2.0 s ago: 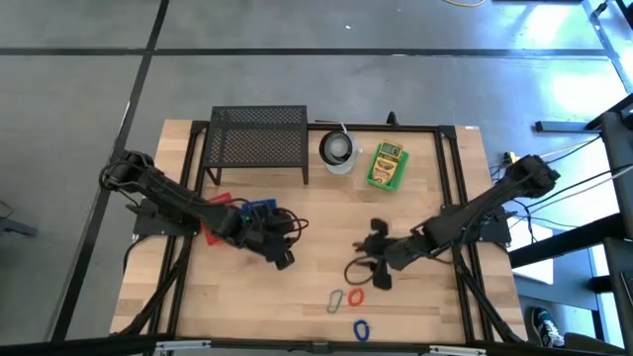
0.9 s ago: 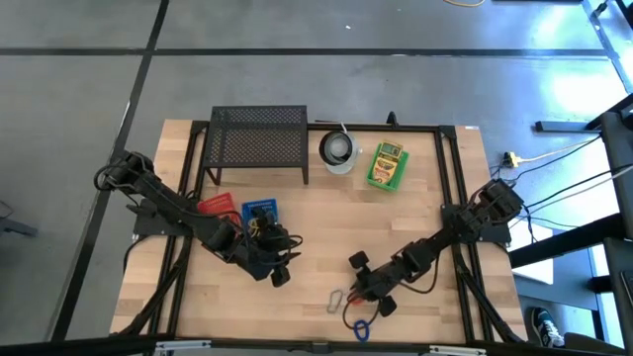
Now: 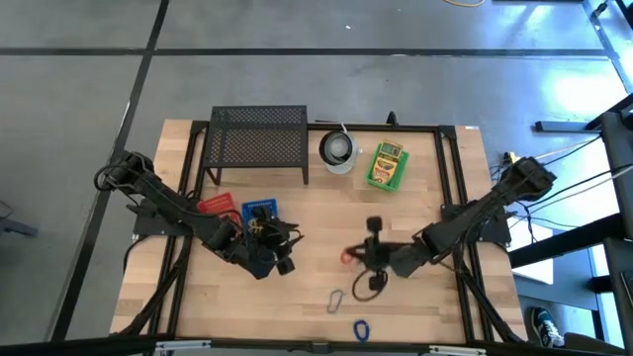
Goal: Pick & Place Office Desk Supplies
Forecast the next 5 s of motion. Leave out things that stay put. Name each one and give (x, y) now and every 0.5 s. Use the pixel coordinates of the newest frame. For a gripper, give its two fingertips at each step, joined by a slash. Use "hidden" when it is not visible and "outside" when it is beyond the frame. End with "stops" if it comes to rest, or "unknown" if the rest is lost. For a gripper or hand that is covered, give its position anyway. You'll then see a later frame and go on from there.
red carabiner: (348, 256) (346, 231) (343, 215) (342, 213) (342, 214) (341, 209) (330, 204) (291, 204) hidden hidden hidden
robot's left gripper: (299, 228)/(303, 237) (317, 218)/(322, 234) (331, 208)/(337, 225) (336, 199)/(342, 212) (341, 213)/(341, 214) (341, 214)/(341, 215) (332, 204)/(332, 205) (294, 204)/(294, 205) (236, 211)/(237, 211) (222, 221)/(223, 222) (222, 224)/(223, 225)
robot's right gripper: (346, 253)/(346, 251) (346, 224)/(346, 221) (342, 209)/(343, 207) (342, 209)/(343, 206) (341, 212)/(342, 209) (342, 219)/(345, 204) (365, 248)/(361, 229) (366, 241)/(365, 223) stops

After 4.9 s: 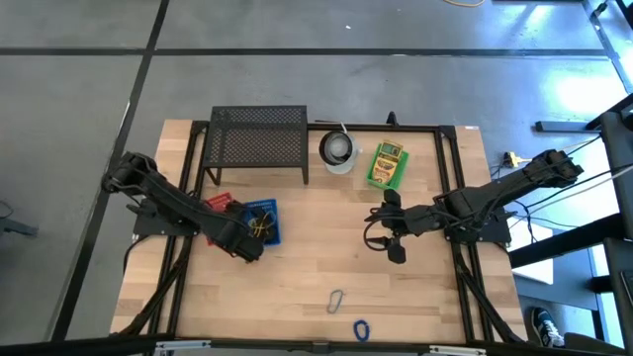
robot's left gripper: (221, 225)/(222, 225) (225, 226)/(227, 228) (223, 225)/(225, 227) (224, 227)/(225, 228) (216, 220)/(222, 225) (239, 222)/(245, 228) (291, 244)/(295, 252) (293, 259)/(297, 267) stops
robot's right gripper: (365, 240)/(365, 221) (364, 238)/(365, 220) (364, 238)/(365, 220) (364, 238)/(365, 220) (364, 238)/(365, 220) (365, 241)/(366, 224) (363, 272)/(362, 253) (352, 308)/(343, 290) (342, 299)/(335, 283) (337, 300)/(333, 293) (341, 292)/(340, 291)

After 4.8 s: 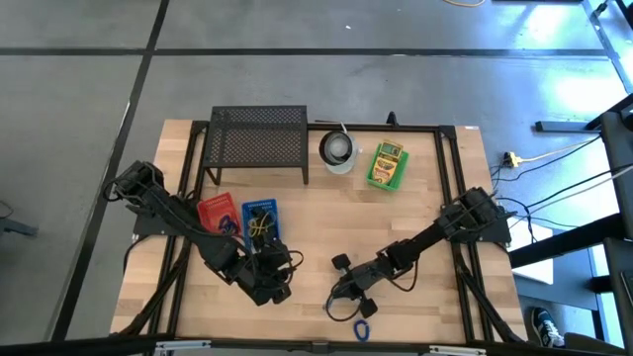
gray carabiner: (334, 301) (341, 282) (341, 258) (341, 247) (341, 242) (339, 239) (338, 236) hidden hidden hidden hidden
robot's left gripper: (293, 261)/(296, 269) (297, 254)/(300, 263) (317, 250)/(319, 262) (332, 231)/(335, 248) (337, 230)/(339, 245) (339, 238)/(339, 241) (339, 239)/(339, 239) (321, 223)/(321, 223) (270, 216)/(270, 216) (264, 222)/(264, 222) (263, 224)/(268, 230)
robot's right gripper: (337, 297)/(336, 297) (339, 276)/(339, 275) (342, 251)/(342, 250) (342, 241)/(342, 240) (341, 234)/(341, 233) (341, 235)/(341, 234) (345, 242)/(344, 235) (353, 241)/(352, 223) (359, 241)/(359, 226) (360, 274)/(358, 260) (368, 306)/(364, 293)

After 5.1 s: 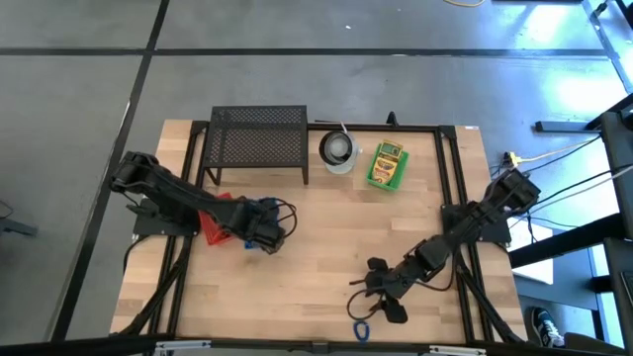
blue carabiner: (361, 330) (361, 330) (361, 330) (361, 328) (354, 313) (343, 289) (334, 257) (332, 250) (331, 251) (330, 251) hidden
robot's left gripper: (263, 221)/(269, 228) (273, 219)/(279, 227) (279, 230)/(284, 238) (282, 240)/(287, 248) (283, 238)/(288, 246) (288, 233)/(292, 241) (307, 239)/(311, 253) (320, 239)/(325, 255) (328, 242)/(332, 253) (329, 252)/(329, 253) (320, 246)/(321, 247)
robot's right gripper: (370, 310)/(366, 296) (364, 323)/(358, 310) (358, 333)/(350, 320) (359, 323)/(354, 315) (356, 318)/(355, 317) (342, 292)/(342, 290) (331, 247)/(331, 245) (329, 246)/(329, 244) (329, 247)/(329, 245) (328, 256)/(328, 253) (333, 265)/(332, 248)

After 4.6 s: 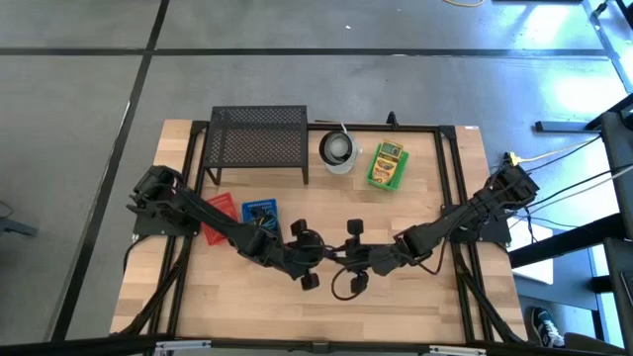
blue carabiner: (330, 251) hidden hidden hidden hidden hidden hidden hidden hidden (228, 225) (228, 225)
robot's left gripper: (329, 251)/(329, 253) (314, 241)/(314, 242) (260, 213)/(261, 214) (215, 222)/(217, 223) (222, 228)/(223, 229) (217, 226)/(223, 231) (216, 210)/(223, 218) (236, 214)/(243, 223) (251, 194)/(256, 204) (253, 198)/(252, 209) (255, 185)/(255, 197)
robot's right gripper: (328, 257)/(328, 252) (338, 265)/(336, 246) (347, 260)/(346, 241) (348, 259)/(347, 240) (346, 243)/(349, 225) (346, 246)/(348, 228) (347, 246)/(348, 228) (347, 228)/(351, 210) (359, 216)/(362, 199) (366, 210)/(367, 194) (365, 210)/(367, 193)

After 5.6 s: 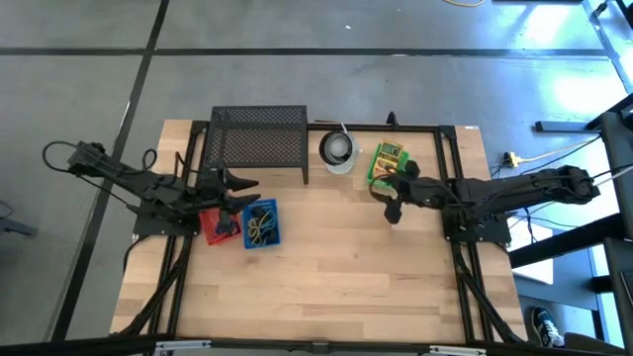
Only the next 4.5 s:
green basket: (387, 168) (387, 168) (375, 186) (364, 204) (352, 222) (340, 221) (327, 221) (315, 221) stops
yellow multimeter: (387, 162) (387, 162) (375, 180) (362, 198) (350, 217) (338, 216) (325, 216) (313, 216) stops
robot's left gripper: (259, 183)/(261, 194) (264, 186)/(266, 198) (264, 186)/(266, 197) (264, 186)/(266, 197) (264, 186)/(266, 197) (271, 198)/(272, 209) (274, 212)/(274, 223) (279, 216)/(279, 227) (296, 227)/(297, 241) (321, 240)/(320, 258)
robot's right gripper: (374, 194)/(380, 180) (378, 188)/(386, 177) (381, 195)/(384, 185) (378, 207)/(378, 207) (356, 242)/(356, 242) (326, 246)/(326, 246) (316, 243)/(316, 240) (317, 249)/(316, 236) (349, 251)/(348, 237) (354, 255)/(354, 241)

